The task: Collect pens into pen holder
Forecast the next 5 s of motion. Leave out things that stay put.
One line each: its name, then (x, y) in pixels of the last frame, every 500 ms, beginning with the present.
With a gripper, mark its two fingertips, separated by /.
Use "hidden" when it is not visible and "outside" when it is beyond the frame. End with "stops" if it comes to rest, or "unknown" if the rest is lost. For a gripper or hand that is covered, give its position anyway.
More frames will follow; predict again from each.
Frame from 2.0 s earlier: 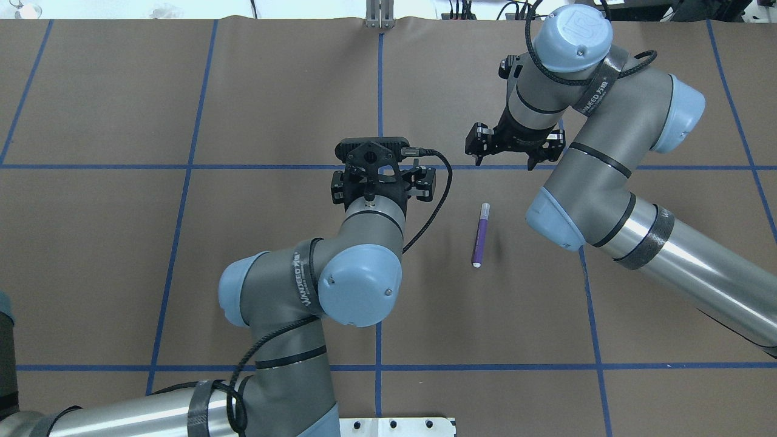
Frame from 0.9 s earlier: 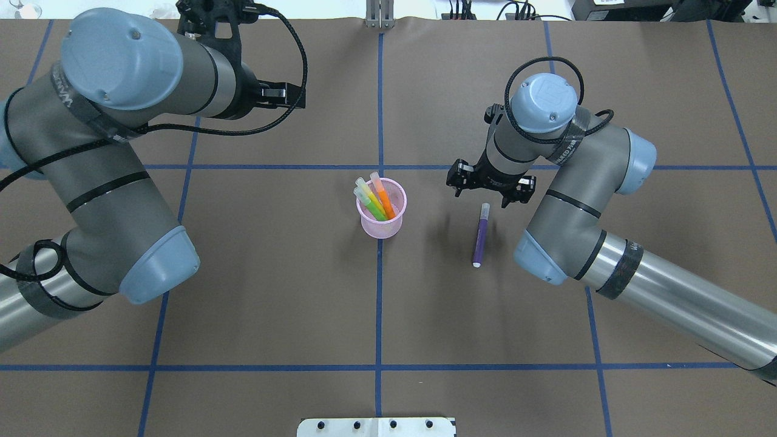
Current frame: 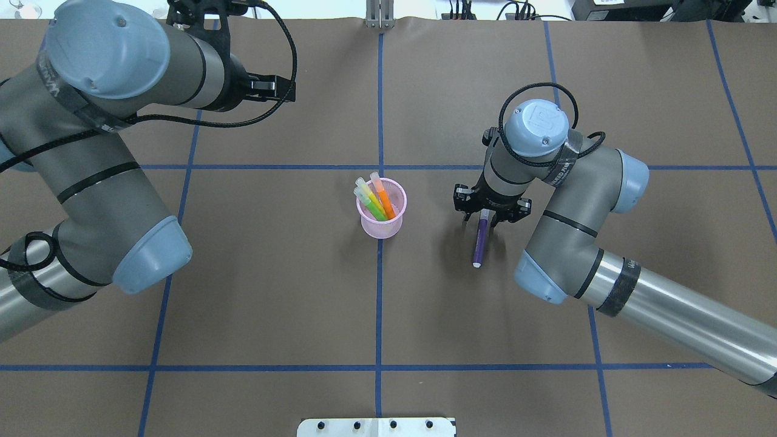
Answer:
purple pen: (481, 234) (481, 234) (481, 234) (481, 234) (481, 233) (483, 230) (484, 227) (468, 208) (437, 172) (407, 138) hidden
robot's left gripper: (232, 91)/(285, 96) (230, 89)/(283, 94) (230, 89)/(284, 94) (230, 89)/(283, 93) (230, 89)/(284, 94) (230, 89)/(284, 94) (230, 89)/(284, 94) (224, 84)/(278, 88) (137, 66)/(190, 75) (61, 57)/(112, 72) (48, 58)/(100, 73)
robot's right gripper: (466, 218)/(492, 223) (468, 220)/(488, 225) (473, 221)/(486, 224) (471, 223)/(488, 226) (472, 225)/(488, 229) (475, 226)/(486, 228) (477, 223)/(485, 225) (477, 193)/(485, 195) (448, 124)/(458, 126) (402, 117)/(412, 119) (386, 145)/(396, 145)

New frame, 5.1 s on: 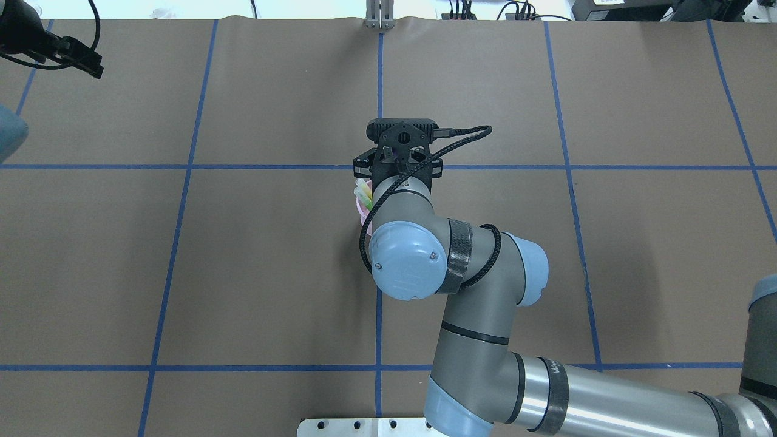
purple pen: hidden (390, 172) (388, 183) hidden (395, 200) stops
robot's left gripper: (48, 59)/(99, 74) (44, 60)/(95, 74) (42, 59)/(93, 74) (41, 58)/(91, 72) outside/(41, 59) outside outside outside outside outside outside
robot's right gripper: (389, 146)/(399, 146) (389, 161)/(398, 161) (384, 175)/(394, 174) (363, 173)/(402, 170) (413, 152)/(466, 143) (564, 127)/(617, 106) (730, 135)/outside (775, 141)/outside outside outside outside

